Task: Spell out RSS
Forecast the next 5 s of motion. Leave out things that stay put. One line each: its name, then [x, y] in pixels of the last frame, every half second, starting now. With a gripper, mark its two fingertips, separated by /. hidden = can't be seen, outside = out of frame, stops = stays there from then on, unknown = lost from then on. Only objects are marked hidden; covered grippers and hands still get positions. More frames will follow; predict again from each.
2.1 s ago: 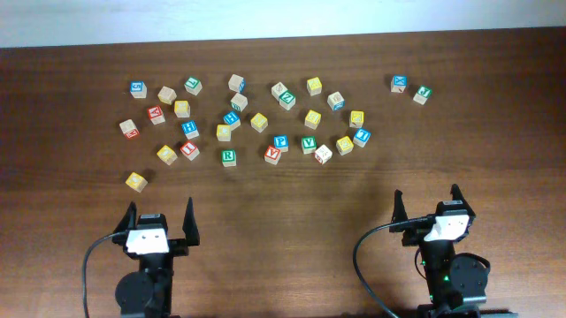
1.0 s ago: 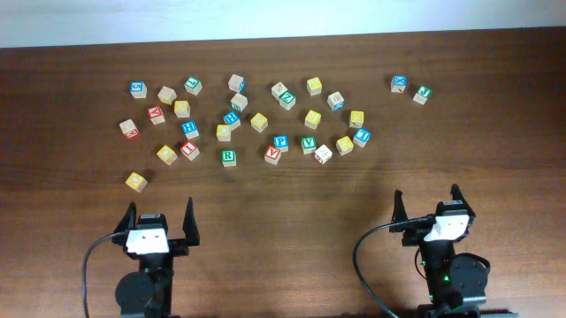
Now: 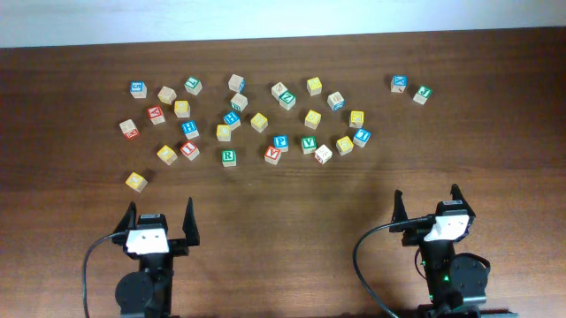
green R block: [229, 158] [229, 158] [229, 158] [229, 158] [233, 167] [240, 179] [254, 215] hidden hidden [251, 208] [251, 208]
robot's left gripper: [135, 204]/[184, 200] [146, 189]/[202, 211] [196, 133]/[237, 129] [211, 157]/[238, 154] [224, 160]/[239, 158] [233, 173]/[242, 172] [251, 218]/[259, 218] [243, 206]/[252, 205] [243, 209]/[258, 208] [214, 127]/[257, 116] [227, 95]/[264, 95]

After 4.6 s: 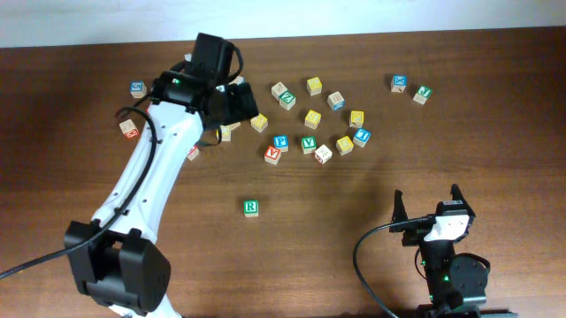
yellow S block: [259, 122] hidden hidden hidden hidden hidden hidden [275, 206] stops
robot's left gripper: [206, 120]/[249, 107] [230, 99]/[264, 105] [251, 112]/[273, 124] [260, 118]/[266, 122] [271, 153]/[280, 153] [268, 201]/[278, 200] [265, 205]/[278, 204] [266, 191]/[289, 189] [271, 196]/[285, 196] [268, 201]/[277, 199] [262, 199]/[276, 196]

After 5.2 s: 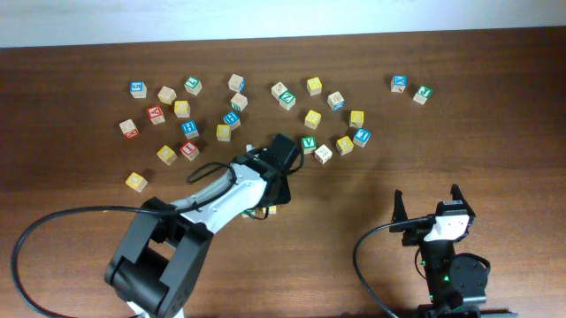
robot's left gripper: [258, 197]/[278, 194] [221, 204]/[253, 198] [238, 210]/[251, 208] [235, 212]/[254, 212] [242, 207]/[260, 206] [237, 174]/[259, 171] [272, 206]/[294, 199] [276, 204]/[288, 202] [264, 202]/[279, 201] [245, 142]/[273, 139] [118, 150]/[156, 123]

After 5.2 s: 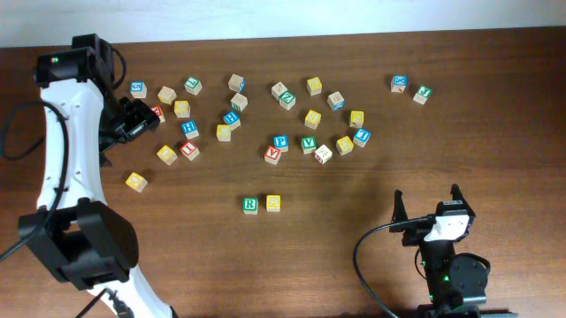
yellow S block: [312, 119] [312, 119] [312, 119] hidden hidden hidden hidden hidden hidden hidden [296, 202]
robot's left gripper: [112, 162]/[150, 133] [100, 171]/[133, 137] stops
robot's right gripper: [398, 192]/[445, 188] [369, 223]/[402, 186] [356, 86]/[399, 66] [293, 98]/[327, 107] [297, 107]/[320, 116] [307, 116]/[317, 120] [324, 93]/[335, 96] [300, 191]/[310, 191] [286, 202]/[300, 201] [282, 201]/[302, 200] [292, 156]/[315, 156]

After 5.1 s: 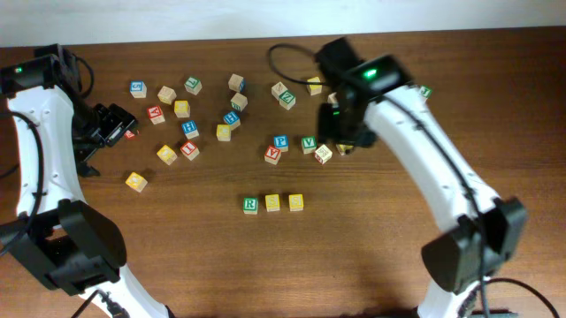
robot's left gripper: [101, 172]/[134, 138] [155, 185]/[185, 168] [233, 205]/[233, 205] [241, 210]/[241, 210] [248, 211]/[248, 211] [251, 208]/[251, 208] [244, 205]/[244, 205] [240, 204]/[240, 204] [242, 204]/[242, 204] [247, 205]/[247, 205] [244, 209]/[244, 209]
robot's right gripper: [324, 138]/[350, 141] [361, 152]/[391, 154] [321, 195]/[321, 195] [308, 199]/[308, 199] [300, 203]/[300, 203] [296, 204]/[296, 204] [293, 216]/[293, 216] [292, 214]/[292, 214] [291, 216]/[292, 216] [295, 201]/[295, 201] [302, 204]/[302, 204]

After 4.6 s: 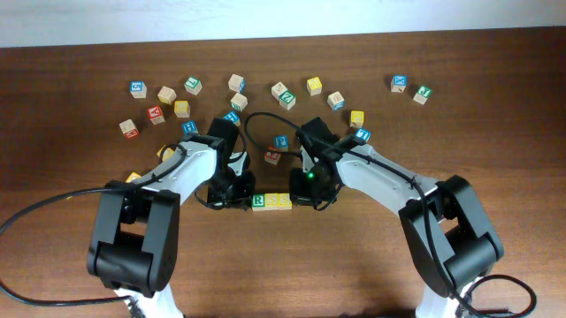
robot's left gripper: [249, 206]/[249, 206] [234, 210]/[234, 210] [176, 187]/[219, 177] [176, 187]/[218, 176] [175, 187]/[218, 176] [175, 187]/[218, 176] [175, 187]/[218, 176] [175, 187]/[218, 176] [175, 187]/[218, 176] [175, 187]/[218, 176] [174, 196]/[217, 190]
robot's right gripper: [293, 202]/[293, 202] [309, 201]/[309, 201] [358, 220]/[409, 217] [383, 214]/[435, 217] [388, 201]/[431, 195] [390, 191]/[437, 180] [385, 192]/[432, 180] [389, 194]/[435, 188] stops

